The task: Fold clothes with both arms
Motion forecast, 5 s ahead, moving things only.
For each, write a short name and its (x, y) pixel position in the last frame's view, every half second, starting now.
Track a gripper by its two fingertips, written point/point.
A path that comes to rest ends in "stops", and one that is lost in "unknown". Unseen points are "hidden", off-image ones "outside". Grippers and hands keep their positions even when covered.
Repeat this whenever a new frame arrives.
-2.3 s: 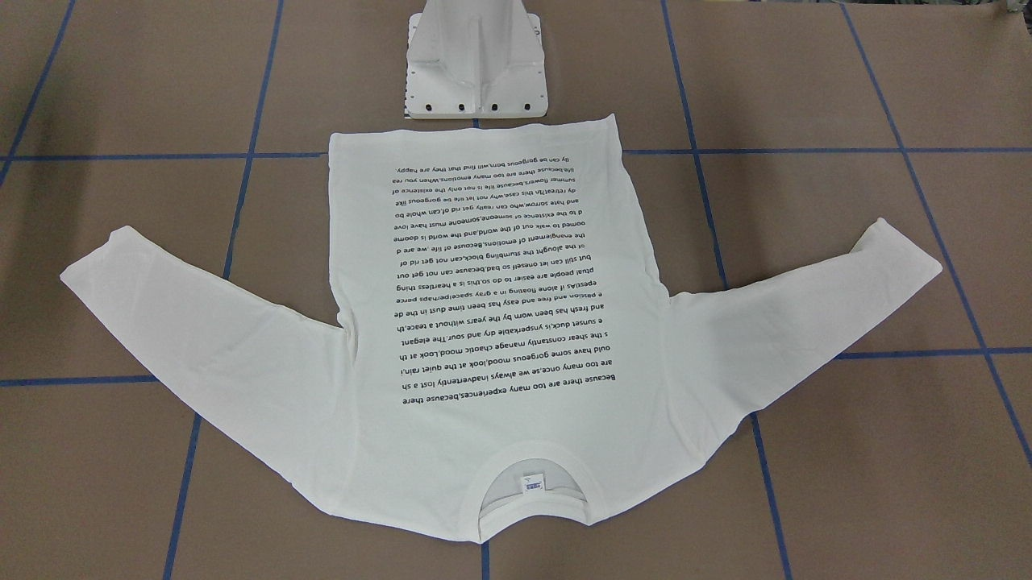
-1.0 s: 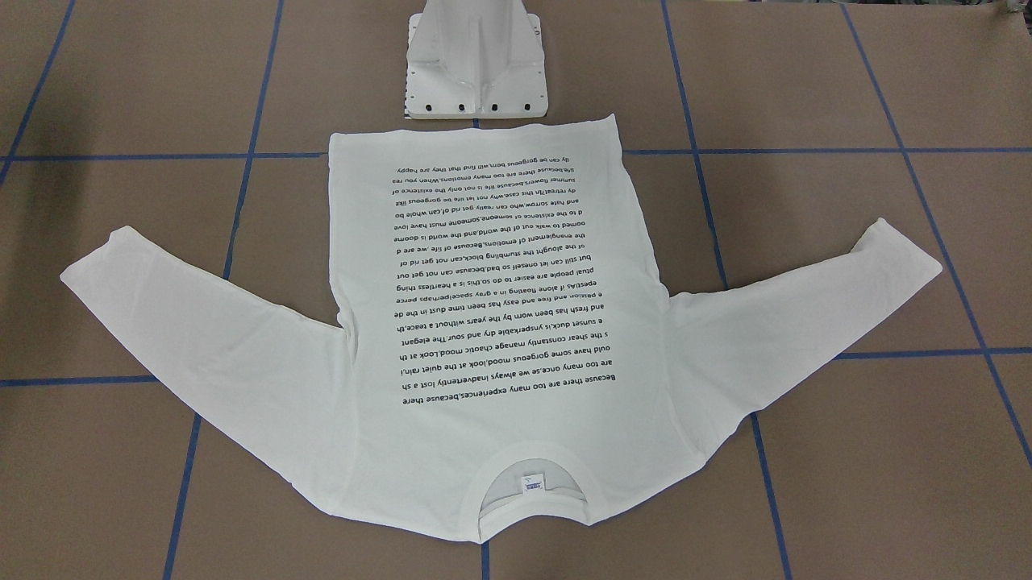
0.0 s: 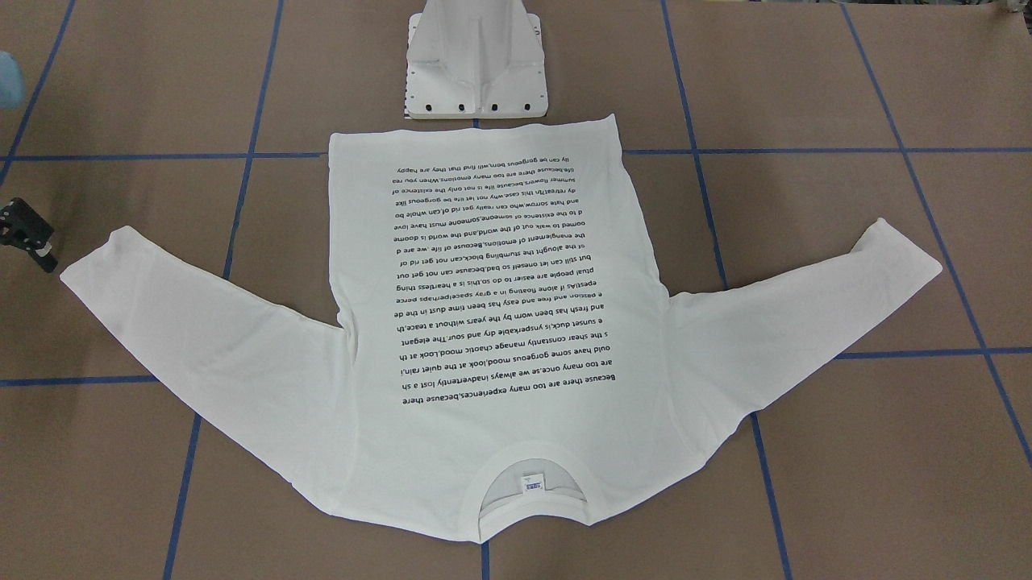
white long-sleeved shirt with black text: (498, 333) (498, 333) (498, 333) (498, 333) (498, 333) (502, 335) (518, 338) (533, 340) (541, 341) stops
robot's right gripper: (54, 270)/outside (92, 271)/(43, 277) (93, 275)/(49, 279) (96, 275)/(61, 279) (85, 272)/(84, 272) (79, 268)/(78, 268) (151, 279)/(150, 279) (361, 318)/(360, 318) (577, 339)/(576, 339) (611, 316)/(610, 316) (655, 309)/(610, 309)

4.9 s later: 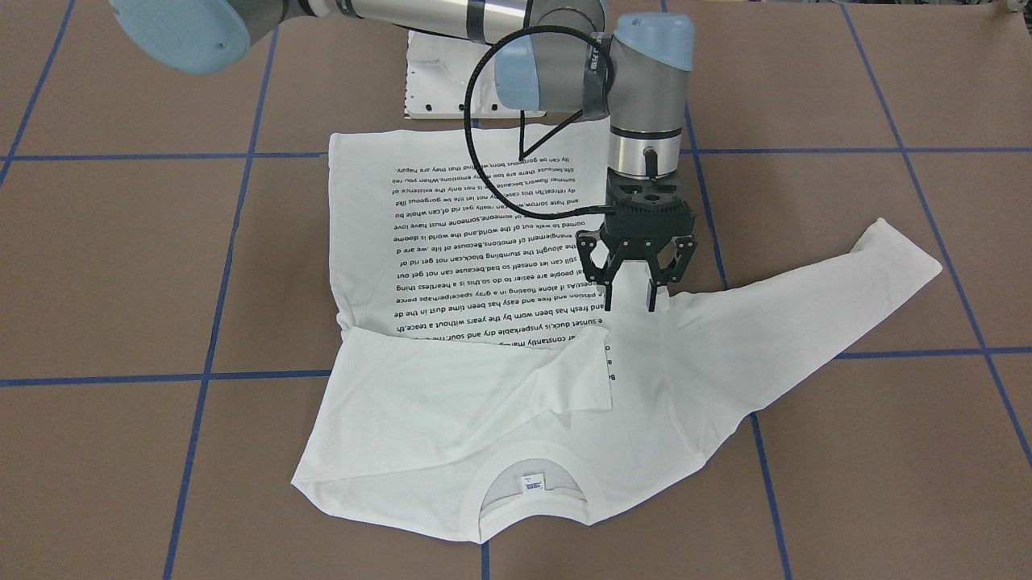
robot's left gripper: outside outside outside (1016, 263)/(949, 231) (952, 246)/(896, 220) (934, 249)/(882, 225) (918, 248)/(868, 223) (910, 247)/(862, 222) (904, 247)/(859, 223) (893, 245)/(864, 229) (876, 242)/(874, 241)
robot's right gripper: (647, 310)/(609, 310) (653, 332)/(579, 328) (509, 350)/(427, 349) (252, 287)/(164, 304) (182, 263)/(92, 282) (171, 264)/(82, 281) stops

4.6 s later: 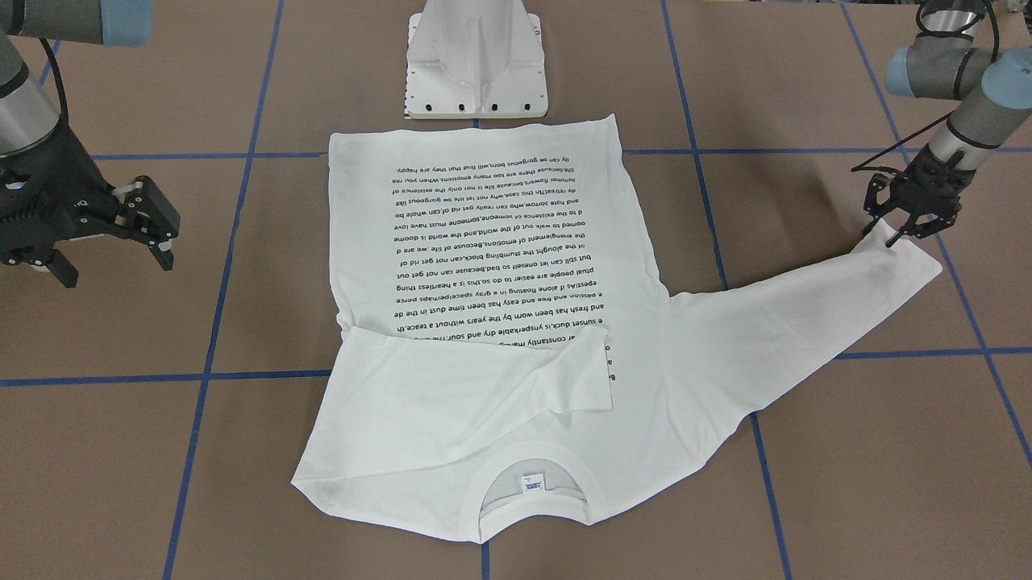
white long-sleeved shirt with black text: (543, 340) (542, 341) (541, 341) (537, 342) (525, 343) (514, 342) (504, 340) stops
robot's left gripper: (890, 245)/(865, 231) (875, 242)/(874, 242) (901, 266)/(900, 266) (922, 317)/(920, 317) (872, 377)/(870, 376) (693, 379)/(692, 379) (508, 343)/(507, 342) (445, 318)/(442, 318) (468, 295)/(414, 273) (614, 320)/(555, 289) (762, 346)/(701, 305)
robot's right gripper: (168, 265)/(80, 281) (170, 266)/(81, 282) (171, 265)/(83, 281) (171, 265)/(82, 281) (170, 265)/(82, 281) (169, 266)/(81, 281) (168, 267)/(80, 282) (168, 269)/(80, 283) (194, 269)/(109, 283) (326, 302)/(248, 308) (472, 351)/(405, 349)

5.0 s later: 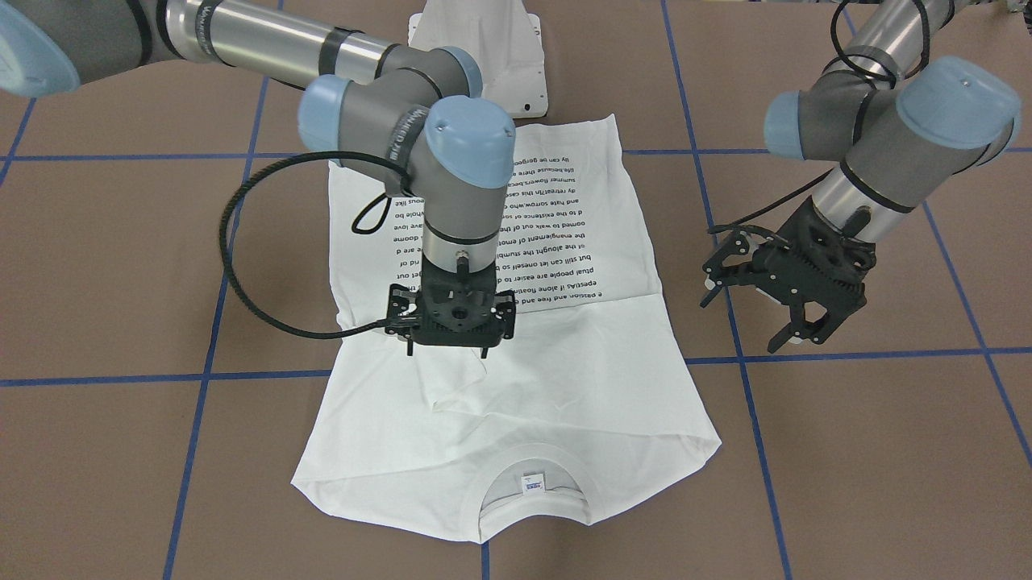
robot's left gripper: (767, 347)/(705, 306) (781, 347)/(719, 305) (781, 347)/(719, 305) (781, 347)/(720, 305) (781, 346)/(719, 305) (780, 346)/(719, 305) (781, 344)/(719, 303) (783, 339)/(721, 298) (778, 324)/(716, 285) (729, 216)/(673, 187) (672, 149)/(623, 133)
robot's right gripper: (480, 354)/(413, 351) (497, 378)/(447, 376) (498, 377)/(457, 375) (493, 374)/(461, 372) (471, 374)/(469, 374) (452, 365)/(451, 365) (370, 369)/(369, 369) (364, 373)/(351, 373) (406, 345)/(347, 349) (354, 237)/(290, 244) (337, 160)/(279, 163)

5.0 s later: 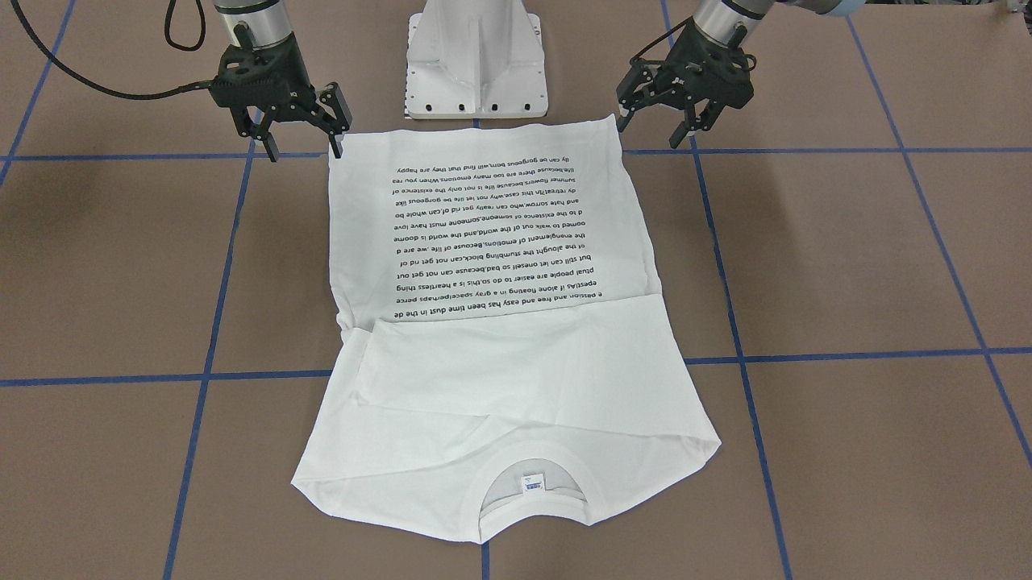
robot's left gripper: (669, 146)/(620, 131) (647, 119)/(601, 116) (632, 120)/(591, 118) (621, 125)/(595, 124) (620, 126)/(597, 125) (617, 127)/(600, 126) (616, 127)/(601, 126) (615, 126)/(602, 125) (610, 125)/(609, 125) (602, 116)/(601, 116) (595, 111)/(595, 111)
robot's right gripper: (338, 157)/(280, 160) (338, 149)/(281, 152) (339, 148)/(282, 151) (340, 148)/(283, 151) (340, 148)/(283, 151) (339, 148)/(282, 151) (340, 148)/(283, 151) (341, 148)/(284, 151) (347, 146)/(292, 149) (362, 145)/(315, 145) (356, 150)/(324, 151)

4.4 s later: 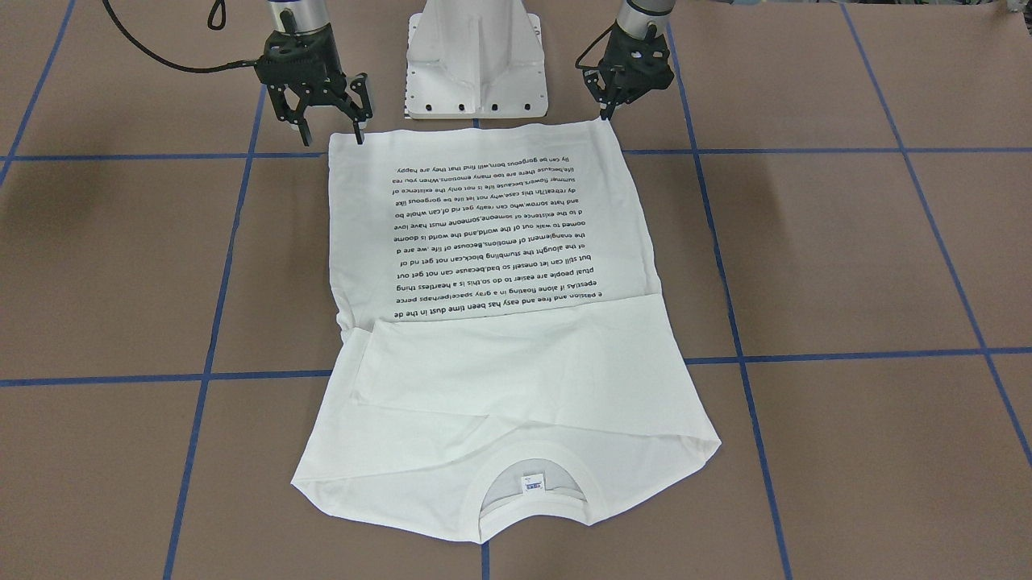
white long-sleeved shirt with black text: (498, 338) (498, 338) (498, 338) (498, 338) (498, 338) (498, 337) (497, 335) (489, 299) (475, 232) (481, 270) (488, 304)
robot's left gripper: (605, 119)/(604, 119) (596, 112)/(596, 112) (594, 109)/(593, 109) (593, 107)/(593, 107) (593, 106)/(593, 106) (593, 105)/(592, 105) (592, 104)/(591, 104) (594, 67)/(594, 66) outside (632, 77)/(631, 77) (700, 198)/(699, 198)
robot's right gripper: (360, 144)/(311, 146) (360, 149)/(327, 150) (345, 150)/(316, 151) (348, 142)/(322, 143) (346, 145)/(322, 146) (344, 145)/(328, 145) (339, 144)/(336, 144) (307, 94)/(306, 94) (275, 39)/(273, 39) (287, 84)/(285, 84) (287, 210)/(285, 210)

